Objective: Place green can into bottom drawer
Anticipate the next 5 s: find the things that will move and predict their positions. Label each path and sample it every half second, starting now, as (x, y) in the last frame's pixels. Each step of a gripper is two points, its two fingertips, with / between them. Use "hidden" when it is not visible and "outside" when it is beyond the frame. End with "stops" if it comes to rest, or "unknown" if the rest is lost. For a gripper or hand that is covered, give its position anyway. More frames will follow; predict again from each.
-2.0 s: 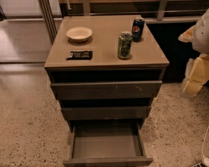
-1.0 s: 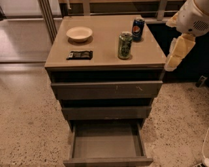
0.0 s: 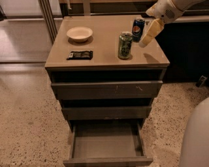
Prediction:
green soda can: (125, 46) (125, 46) (125, 46) (125, 46) (125, 46) (125, 46) (125, 46) (124, 46) (126, 45) (128, 45) (129, 50)
robot gripper: (141, 45)/(147, 12) (134, 44)/(141, 13) (129, 46)/(136, 18) (129, 49)/(137, 21) (126, 50)/(136, 24) (123, 51)/(133, 28) (120, 53)/(127, 34) (120, 50)/(125, 37) (121, 49)/(126, 37) (124, 49)/(128, 34) (125, 55)/(130, 39)

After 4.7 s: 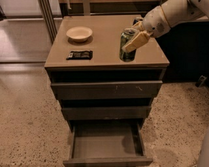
green soda can: (128, 45) (130, 53) (132, 61) (132, 75) (131, 99) (130, 124) (129, 134) (127, 136) (123, 137) stops
robot gripper: (124, 50)/(129, 33) (126, 58)/(130, 42) (127, 67)/(131, 51) (127, 81)/(131, 65) (127, 105)/(130, 90) (126, 129)/(130, 115) (125, 139)/(128, 126) (124, 141)/(125, 128) (121, 143)/(121, 130) (121, 144)/(121, 131) (121, 145)/(121, 132)

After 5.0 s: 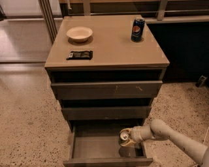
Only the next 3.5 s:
green soda can: (123, 138) (123, 137) (122, 136) (121, 135) stops
robot gripper: (121, 145)/(121, 132) (121, 143)/(121, 131) (120, 141)/(120, 130) (118, 140)/(119, 130) stops

